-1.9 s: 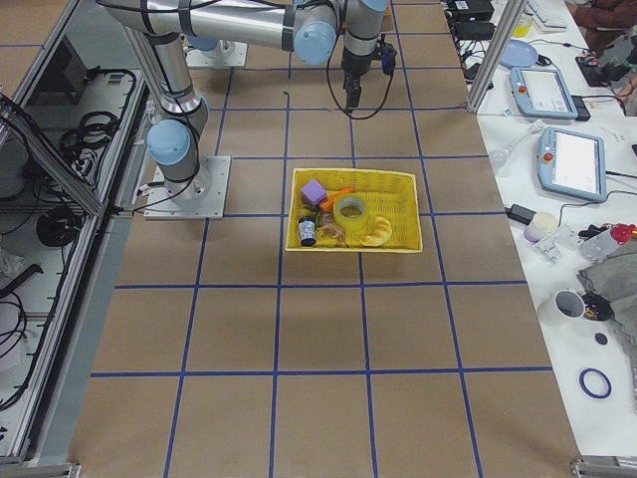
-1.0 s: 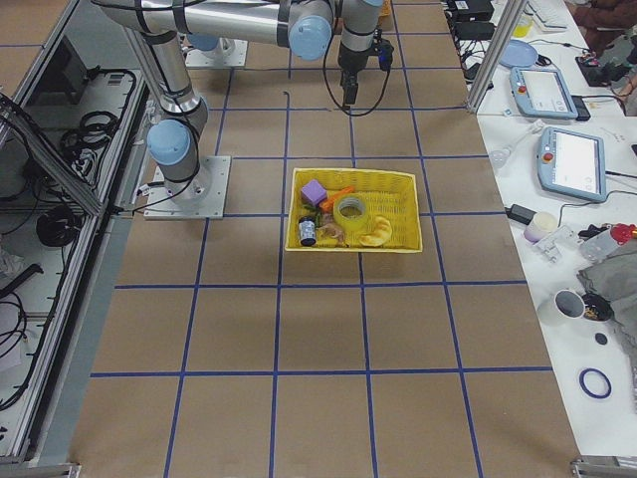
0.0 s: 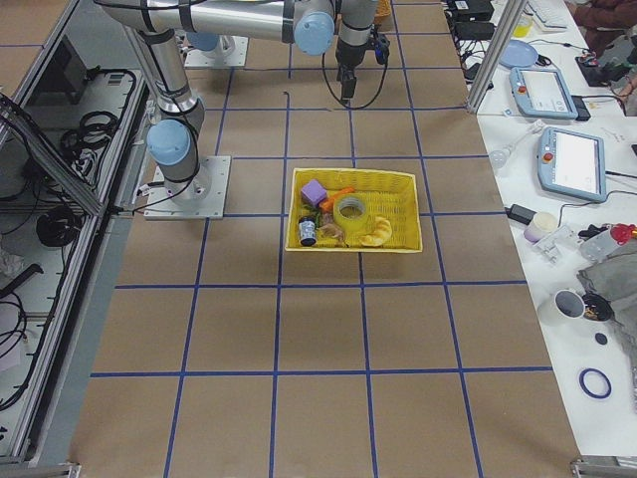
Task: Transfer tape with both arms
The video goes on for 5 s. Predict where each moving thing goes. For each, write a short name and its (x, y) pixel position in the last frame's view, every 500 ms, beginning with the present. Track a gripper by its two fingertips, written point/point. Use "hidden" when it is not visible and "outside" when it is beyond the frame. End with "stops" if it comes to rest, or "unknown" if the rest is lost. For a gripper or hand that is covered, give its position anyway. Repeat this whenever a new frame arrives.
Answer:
yellow tape roll: (350, 211) (350, 211) (350, 211) (350, 211) (348, 211) (347, 211) (351, 181) (357, 146) (355, 115) (331, 95) (319, 87)
right gripper: (344, 102)/(348, 98) (345, 136)/(350, 133) (346, 171)/(353, 168) (347, 201)/(354, 199) (348, 203)/(354, 203) (348, 205)/(354, 207) (353, 174)/(359, 176) (358, 138)/(364, 140) (355, 106)/(361, 108) (332, 88)/(338, 90) (322, 80)/(328, 82)

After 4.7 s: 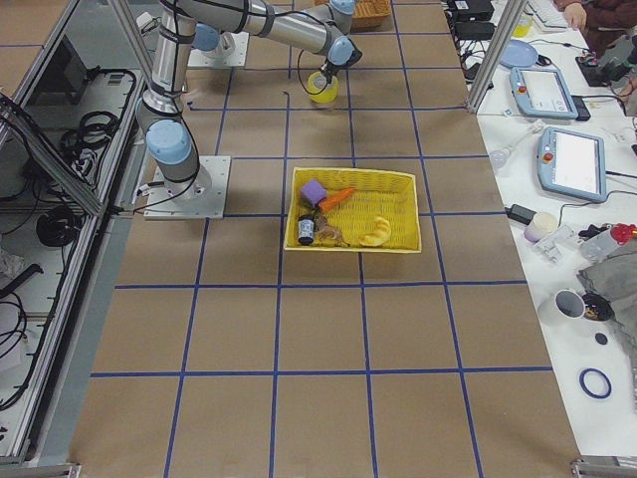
right gripper: (322, 81)/(328, 83) (322, 80)/(328, 82) (329, 84)/(334, 86) (350, 102)/(354, 101) (371, 121)/(373, 116) (365, 114)/(368, 109) (359, 108)/(362, 103) (356, 106)/(359, 101) stops
left gripper: outside outside outside outside (322, 57)/(322, 52) (319, 69)/(319, 63) (315, 80)/(315, 74) outside outside outside outside

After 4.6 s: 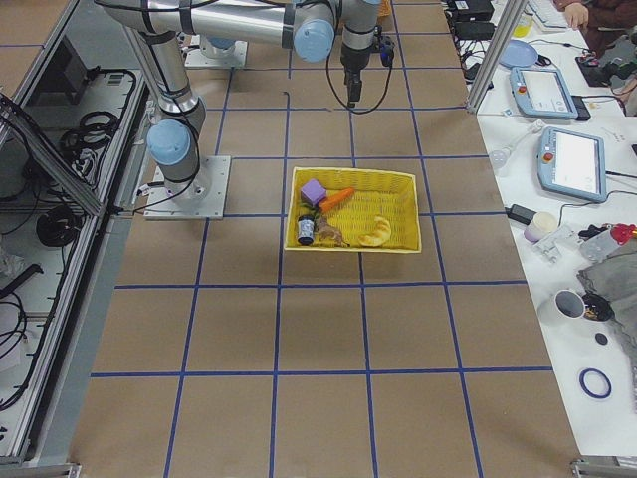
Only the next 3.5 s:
right gripper: (351, 106)/(354, 101) (351, 106)/(354, 101) (350, 106)/(354, 101) (350, 106)/(354, 101) (350, 106)/(354, 101) (346, 106)/(351, 101) (342, 106)/(347, 101) (338, 106)/(343, 101)

